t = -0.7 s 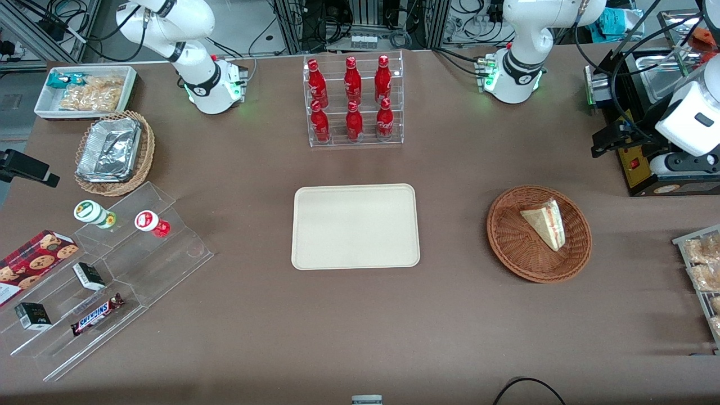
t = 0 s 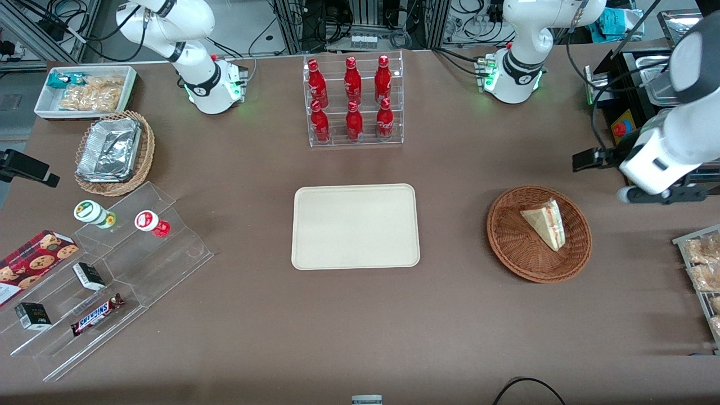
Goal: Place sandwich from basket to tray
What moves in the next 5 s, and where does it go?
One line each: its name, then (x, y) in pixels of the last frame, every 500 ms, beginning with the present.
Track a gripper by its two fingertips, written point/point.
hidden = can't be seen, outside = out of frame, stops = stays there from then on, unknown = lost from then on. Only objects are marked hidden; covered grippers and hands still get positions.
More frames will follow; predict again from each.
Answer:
wrapped triangular sandwich: (546, 223) (546, 223) (546, 223) (546, 223) (546, 223) (547, 221) (547, 217) hidden (378, 226) (363, 223) (360, 223)
gripper: (577, 167)/(619, 165) (554, 206)/(590, 203) (551, 220)/(580, 207) (542, 223)/(562, 203) (540, 222)/(556, 203) (549, 214)/(553, 209) (530, 201)/(535, 198) (438, 205)/(443, 204) (375, 209)/(380, 208) (360, 210)/(364, 209) (349, 214)/(372, 209)

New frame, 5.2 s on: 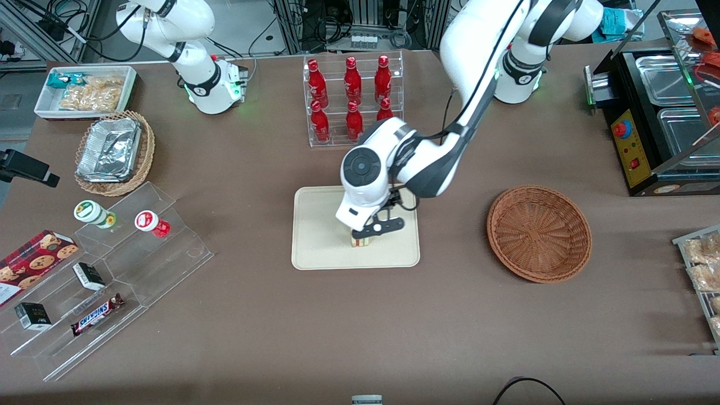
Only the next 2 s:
gripper: (359, 214)/(390, 206) (423, 227)/(456, 216) (479, 204)/(515, 197) (532, 174)/(573, 172) (582, 154)/(628, 153)

